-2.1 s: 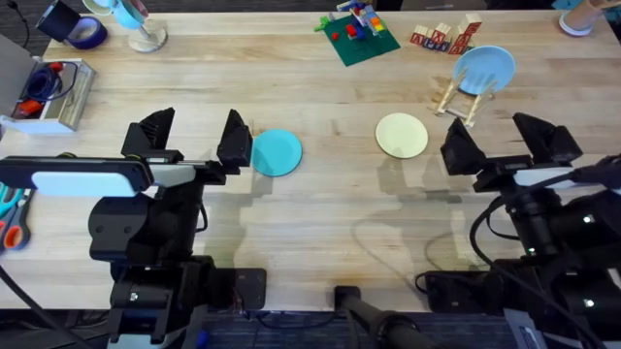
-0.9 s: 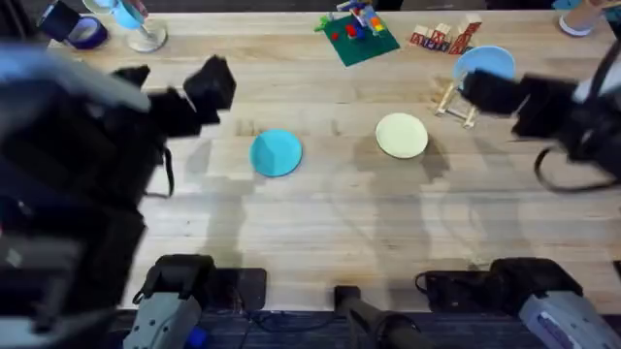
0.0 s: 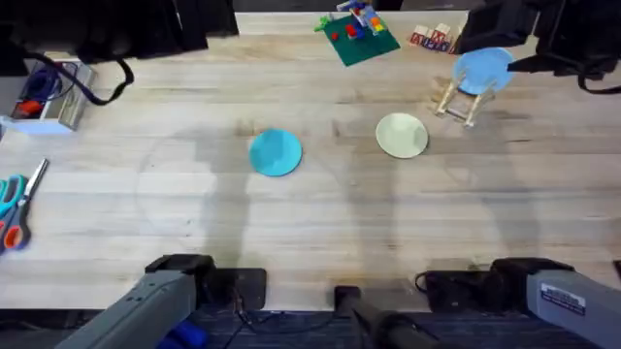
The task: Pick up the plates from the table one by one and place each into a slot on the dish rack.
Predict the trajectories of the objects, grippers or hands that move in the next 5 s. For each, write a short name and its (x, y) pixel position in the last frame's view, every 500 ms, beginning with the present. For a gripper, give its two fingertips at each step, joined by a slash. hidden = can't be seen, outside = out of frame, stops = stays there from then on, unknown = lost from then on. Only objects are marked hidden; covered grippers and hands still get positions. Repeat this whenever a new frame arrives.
robot's left gripper: (156, 39)/(218, 27) (174, 69)/(221, 60) (204, 67)/(204, 67) (249, 80)/(249, 80) (235, 71)/(235, 71) (251, 90)/(251, 90) (245, 90)/(245, 90) (237, 89)/(237, 89) (237, 95)/(237, 95) (242, 105)/(242, 105) (250, 120)/(250, 120)

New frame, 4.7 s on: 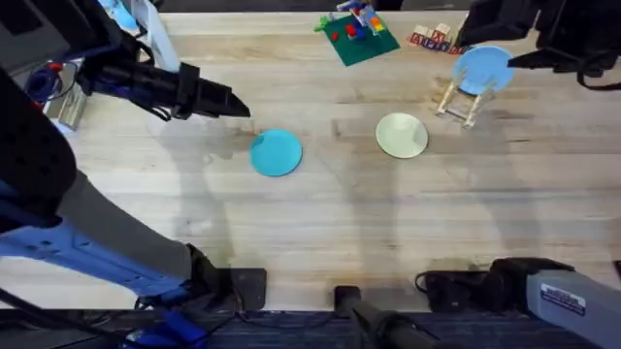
robot's left gripper: (246, 110)/(246, 110) (252, 127)/(252, 127) (256, 143)/(256, 143) (260, 147)/(260, 147) stops
robot's right gripper: (464, 42)/(512, 60) (464, 42)/(512, 60) (464, 42)/(512, 60) (464, 42)/(512, 60) (458, 43)/(501, 69) (374, 78)/(413, 98) (310, 112)/(351, 124) (285, 134)/(325, 141) (273, 136)/(311, 144) (268, 131)/(306, 142) (275, 133)/(294, 139)

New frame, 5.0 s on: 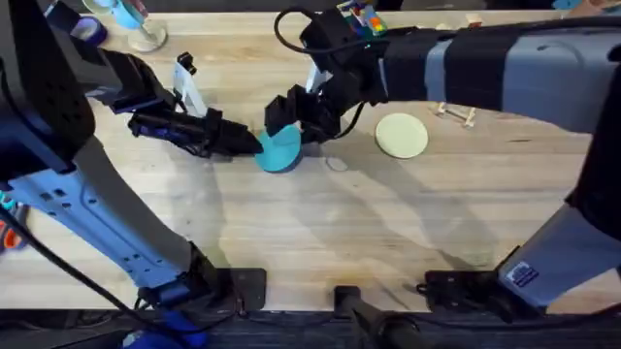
teal plate: (278, 146) (278, 145) (278, 143) (295, 127) (329, 111) (420, 65) (514, 20) (541, 22) (527, 48) (511, 70) (514, 52)
robot's left gripper: (260, 147)/(260, 147) (260, 146)/(260, 146) (256, 142)/(256, 142) (208, 86)/(208, 86) (194, 74)/(201, 73) (175, 78)/(220, 69) stops
robot's right gripper: (274, 133)/(295, 139) (285, 140)/(286, 140) (288, 137)/(288, 137) (303, 122)/(303, 122) (334, 101)/(335, 101) (436, 31)/(437, 31) (534, 3)/(534, 2) (575, 3)/(575, 3) (537, 38)/(537, 38) (521, 61)/(521, 61) (522, 38)/(522, 38)

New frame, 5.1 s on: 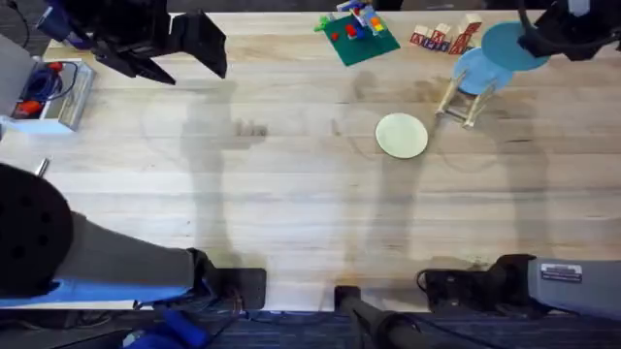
teal plate: (515, 47) (509, 55) (501, 62) (495, 65) (490, 67) (483, 75) (480, 80) stops
robot's right gripper: (524, 37)/(524, 37) (521, 37)/(522, 37) (508, 55)/(508, 54) (502, 55)/(502, 55) (499, 55)/(499, 55) (490, 66)/(490, 66) (487, 70)/(493, 62) (487, 70)/(493, 61) (511, 44)/(521, 31) (525, 67)/(571, 15) (506, 56)/(560, 8)

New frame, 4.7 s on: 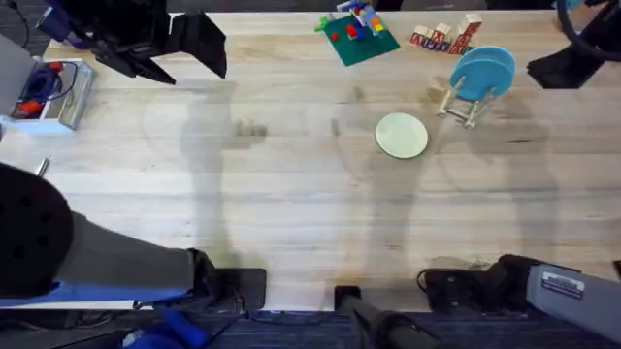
robot's left gripper: (174, 77)/(220, 69) (174, 77)/(220, 69) (174, 77)/(220, 69) (179, 76)/(223, 66) (235, 70)/(281, 67) (354, 46)/(409, 52) (410, 74)/(414, 73) (413, 68)/(413, 68) (409, 81)/(410, 81) (406, 98)/(406, 98) (405, 98)/(405, 98)
robot's right gripper: (533, 61)/(585, 5) (482, 53)/(537, 19) (476, 28)/(537, 19) (472, 56)/(529, 51) (512, 55)/(574, 61) (551, 57)/(618, 71) stops

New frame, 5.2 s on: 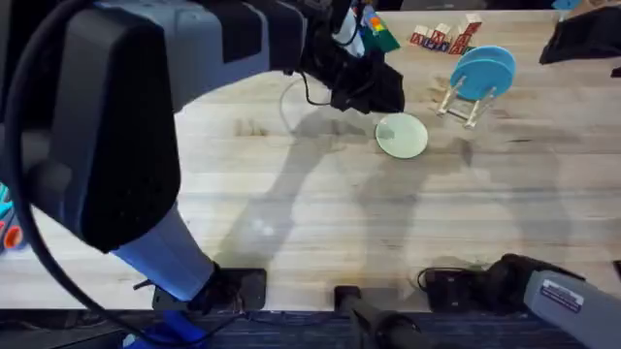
robot's left gripper: (400, 106)/(400, 106) (396, 113)/(396, 113) (389, 127)/(389, 127) (385, 139)/(385, 139) stops
robot's right gripper: (551, 58)/(618, 70) (551, 58)/(618, 70) (550, 59)/(617, 72) (550, 59)/(617, 72) (546, 64)/(609, 80) (501, 80)/(544, 105) (457, 103)/(491, 125) (434, 111)/(464, 131) (414, 116)/(445, 133) (412, 114)/(445, 129) (398, 120)/(430, 134)

